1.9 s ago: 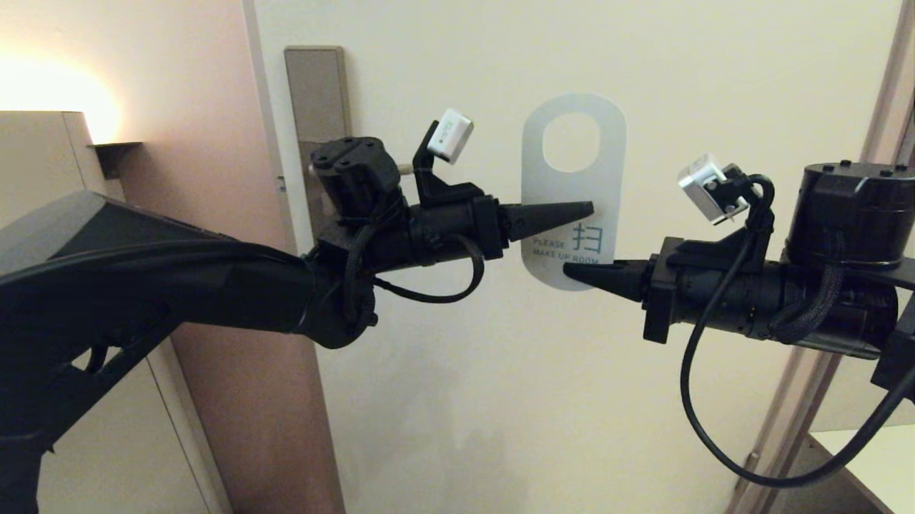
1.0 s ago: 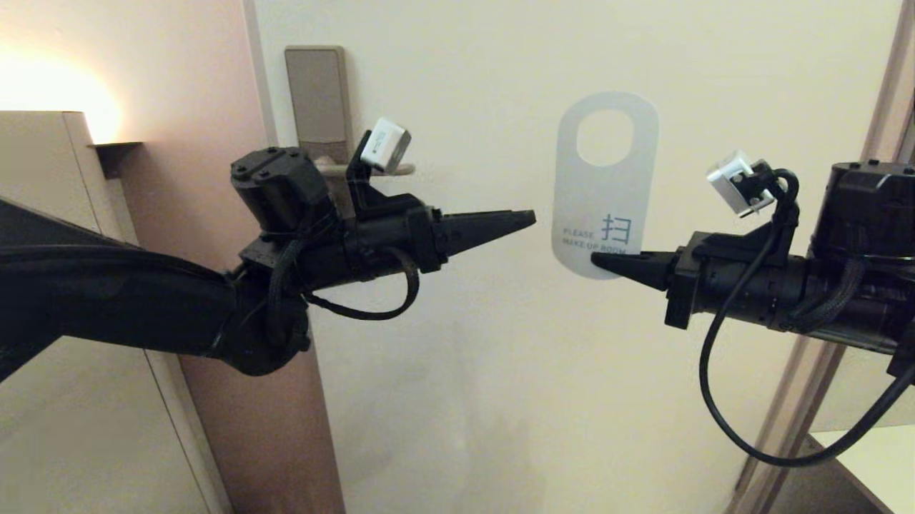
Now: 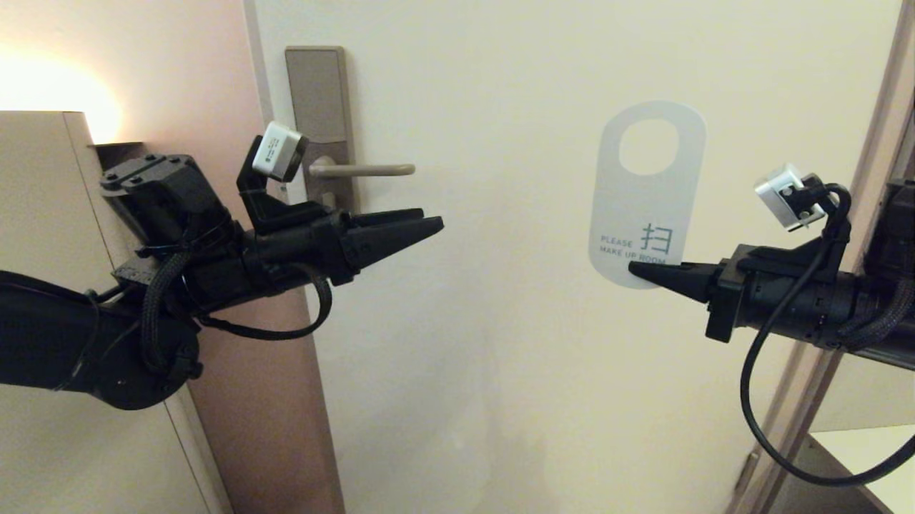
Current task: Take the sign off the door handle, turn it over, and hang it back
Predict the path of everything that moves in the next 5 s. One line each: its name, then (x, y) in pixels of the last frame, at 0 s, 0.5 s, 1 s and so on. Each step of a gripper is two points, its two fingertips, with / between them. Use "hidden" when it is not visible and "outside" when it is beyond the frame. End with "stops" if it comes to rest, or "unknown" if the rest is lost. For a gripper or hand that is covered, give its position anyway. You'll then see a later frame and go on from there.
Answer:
two-sided door hanger sign: (648, 194) (656, 198) (680, 191) (706, 183) (732, 176) (750, 178) (773, 197) (801, 250) (834, 323) (866, 397) (891, 436)
robot's left gripper: (418, 224)/(440, 235) (383, 248)/(398, 255) (331, 269)/(332, 269) (228, 298)/(230, 299) (145, 407)/(147, 408) outside outside stops
robot's right gripper: (633, 264)/(633, 263) (640, 268)/(641, 267) (650, 267)/(651, 267) (676, 260)/(677, 260) (701, 249)/(702, 249) (720, 249)/(720, 248) (737, 261)/(738, 261) (768, 315)/(768, 315) (801, 387)/(803, 387) (829, 458)/(830, 457) (879, 510)/(881, 509)

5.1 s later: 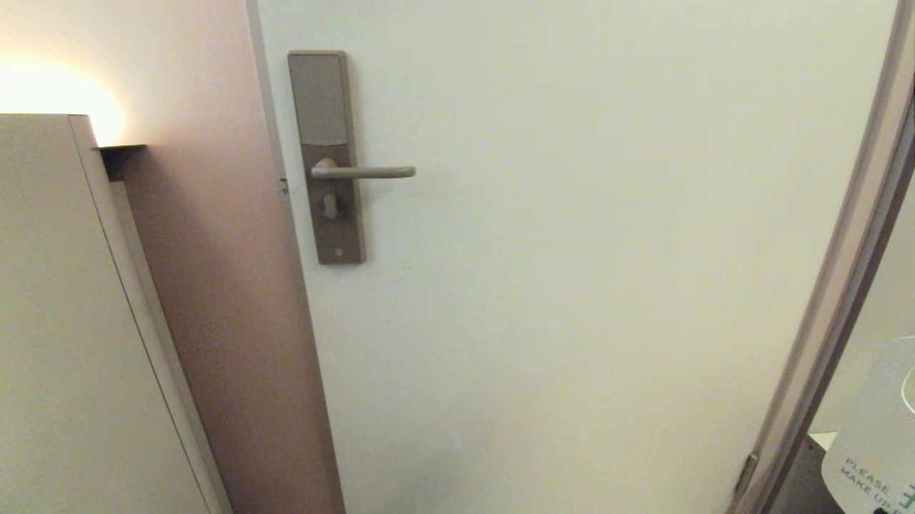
two-sided door hanger sign: (894, 440) (898, 473) (906, 487) stops
robot's right gripper: (883, 512)/(885, 511) outside outside outside stops

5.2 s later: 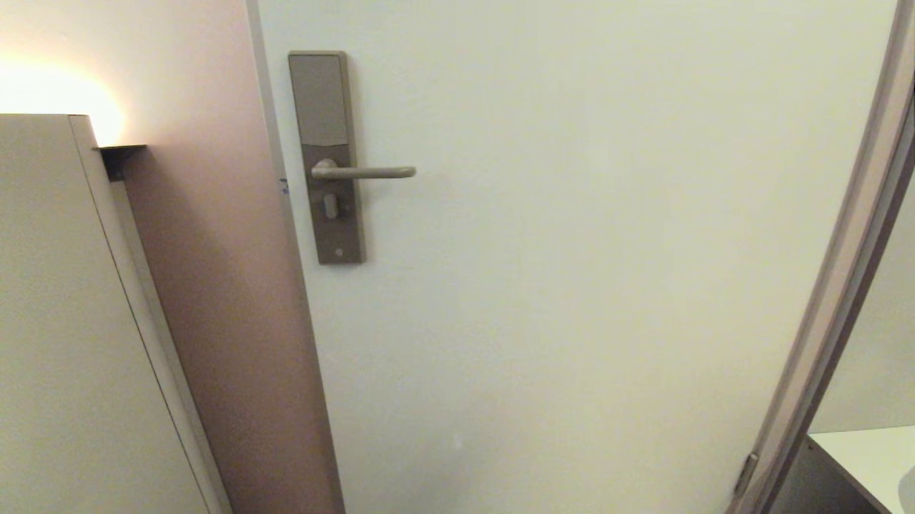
two-sided door hanger sign: (909, 491) (909, 491) (909, 491) (909, 491) (909, 491) (909, 491) (909, 491) (909, 491) (909, 491) (910, 476) (909, 402)

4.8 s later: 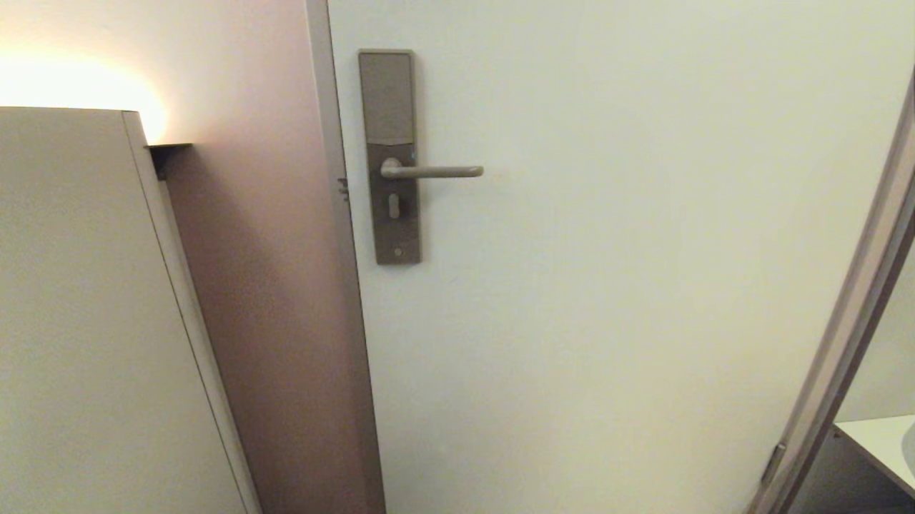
two-sided door hanger sign: (911, 448) (905, 333) (866, 213) (762, 153) (655, 154) (609, 178) (572, 182) (535, 185) (514, 193) (501, 203) (495, 205)
robot's right gripper: outside outside (839, 293)/(840, 293) (732, 226)/(734, 226) (642, 221)/(643, 220) (605, 237)/(606, 237) (563, 238)/(564, 237) (540, 235)/(540, 234) (524, 239)/(525, 239) (513, 247)/(514, 246) (508, 247)/(509, 247)

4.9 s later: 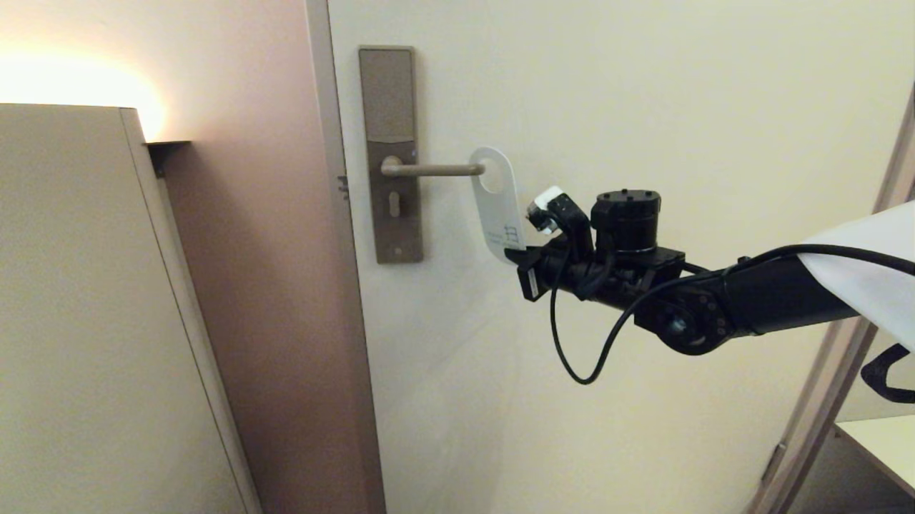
two-sided door hanger sign: (497, 206) (481, 204) (465, 210) (450, 215) (442, 216) (433, 218) (426, 218) stops
robot's right gripper: (509, 249)/(510, 248) (495, 246)/(497, 246) (471, 252)/(472, 251) (449, 267)/(450, 266) (443, 275)/(444, 274) (432, 287)/(454, 264) (431, 290)/(468, 253) (434, 259)/(481, 219) (428, 239)/(474, 201) (445, 228)/(447, 227) (445, 222)/(446, 221)

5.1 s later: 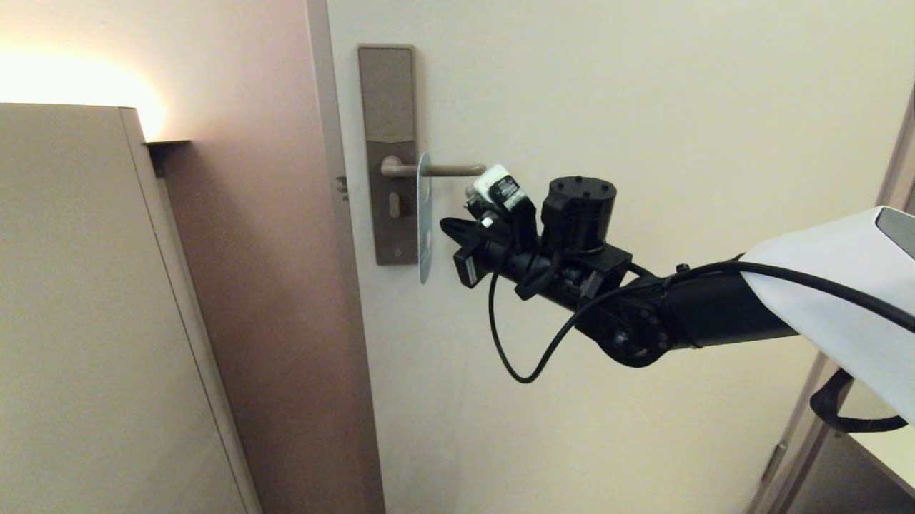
two-sided door hanger sign: (425, 218) (419, 217) (415, 216) (410, 216) (409, 217) (399, 217) (397, 215) stops
robot's right gripper: (444, 220)/(445, 219) (407, 214)/(408, 213) (393, 218)/(394, 217) (422, 208)/(423, 207) (416, 198)/(417, 197) (407, 205)/(408, 204) (410, 211)/(411, 210) (386, 201)/(387, 200) (377, 218)/(378, 217) (390, 216)/(391, 215) (397, 198)/(398, 197)

